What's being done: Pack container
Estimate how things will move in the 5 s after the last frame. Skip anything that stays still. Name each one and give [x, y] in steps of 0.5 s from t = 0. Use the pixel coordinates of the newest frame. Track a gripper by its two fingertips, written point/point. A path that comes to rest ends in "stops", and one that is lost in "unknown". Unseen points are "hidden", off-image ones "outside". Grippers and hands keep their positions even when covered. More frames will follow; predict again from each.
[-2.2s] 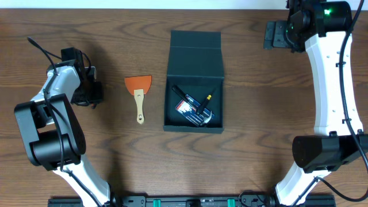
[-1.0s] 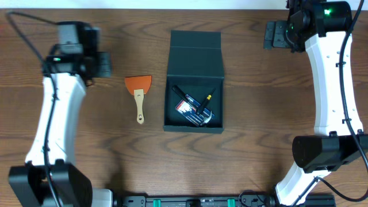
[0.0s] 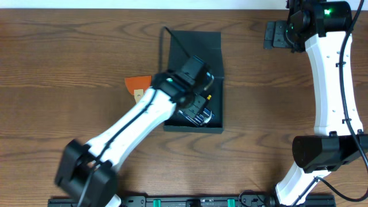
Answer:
orange scraper with wooden handle: [139, 97] [139, 97] [139, 97] [139, 97] [139, 97] [139, 97] [139, 97] [139, 96] [136, 90] [135, 74] [178, 88]
robot's left gripper: [193, 104]/[193, 104] [193, 111]/[196, 114] [192, 103]/[200, 109] [120, 79]/[138, 79] [122, 98]/[137, 97] [130, 105]/[144, 105] [136, 104]/[142, 104] [137, 104]/[141, 105] [133, 94]/[136, 94] [126, 75]/[130, 75] [173, 90]/[177, 91]

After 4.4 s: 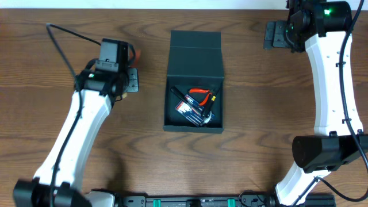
orange scraper with wooden handle: [126, 71] [169, 85] [196, 98] [198, 104] stops
robot's left gripper: [124, 77]/[127, 77] [164, 84]/[168, 85] [190, 107]/[193, 108] [192, 108]/[194, 110] [189, 109]/[194, 112] [184, 103]/[198, 112] [176, 66]/[181, 68] [146, 64]/[147, 64] [153, 76]/[153, 76] [156, 77]/[156, 77] [156, 75]/[157, 75]
robot's right gripper: [270, 40]/[305, 43] [270, 40]/[305, 43] [270, 40]/[305, 43] [270, 40]/[305, 43] [270, 40]/[305, 43] [270, 40]/[305, 43] [270, 40]/[305, 43] [279, 36]/[279, 36] [256, 62]/[256, 62] [250, 76]/[250, 76] [240, 83]/[240, 83]

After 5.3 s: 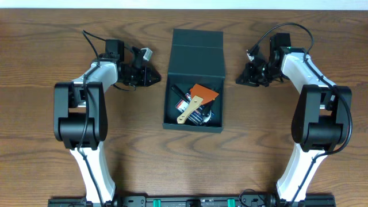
dark box with hinged lid: [195, 81] [195, 81] [195, 81] [195, 79] [193, 77] [193, 76] [193, 76] [193, 76] [193, 76] [192, 76] [190, 72]
robot's left gripper: [159, 79]/[159, 79] [168, 77]/[168, 77] [168, 76]/[168, 76] [168, 66]/[168, 67] [168, 62]/[168, 62] [153, 64]/[153, 64] [157, 67]/[157, 67] [160, 68]/[160, 68] [163, 75]/[163, 75] [166, 70]/[166, 70] [166, 59]/[166, 59]
robot's right gripper: [237, 81]/[237, 81] [229, 76]/[229, 76] [224, 74]/[224, 74] [221, 73]/[221, 73] [221, 69]/[221, 69] [223, 64]/[223, 64] [225, 69]/[225, 69] [222, 75]/[222, 75] [221, 73]/[221, 73] [212, 72]/[212, 72] [211, 66]/[211, 66]

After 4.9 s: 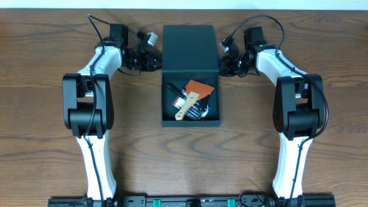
dark box with hinged lid: [190, 76] [189, 60] [190, 63] [192, 85] [194, 99] [195, 102] stops
robot's left gripper: [166, 64]/[166, 64] [166, 59]/[166, 59] [163, 55]/[163, 55] [164, 65]/[164, 65] [168, 64]/[168, 65] [184, 82]/[184, 82] [182, 105]/[182, 105] [178, 92]/[178, 92] [101, 58]/[132, 58] [95, 58]/[126, 57] [94, 58]/[126, 57]
robot's right gripper: [211, 70]/[211, 70] [212, 53]/[212, 53] [212, 46]/[212, 46] [213, 49]/[213, 49] [228, 50]/[228, 50] [235, 64]/[246, 64] [238, 69]/[253, 69] [239, 69]/[260, 67] [244, 60]/[270, 56] [244, 60]/[270, 56] [242, 54]/[269, 49]

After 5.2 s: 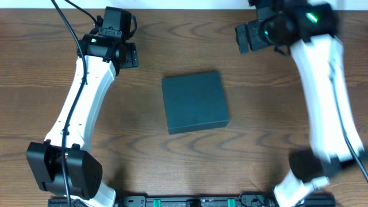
robot's left gripper: [94, 58]/[125, 57] [94, 58]/[125, 57] [94, 58]/[125, 57] [94, 58]/[125, 57] [94, 58]/[125, 57] [94, 58]/[125, 57] [94, 58]/[125, 57] [94, 58]/[125, 57] [89, 18]/[122, 11] outside/[37, 18] [48, 112]/[70, 91]
robot's right gripper: [237, 38]/[270, 29] [281, 56]/[333, 38] [286, 80]/[333, 73] [268, 109]/[303, 106] [262, 113]/[293, 112] [262, 113]/[290, 114] stops

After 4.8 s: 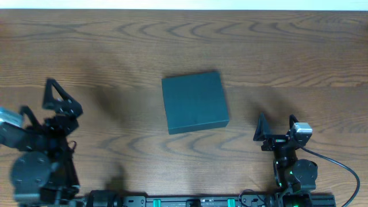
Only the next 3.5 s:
robot's left gripper: [27, 102]/[54, 78] [70, 119]/[89, 101] [80, 126]/[98, 111] [82, 127]/[100, 112] [80, 126]/[102, 113] [77, 125]/[105, 114] stops

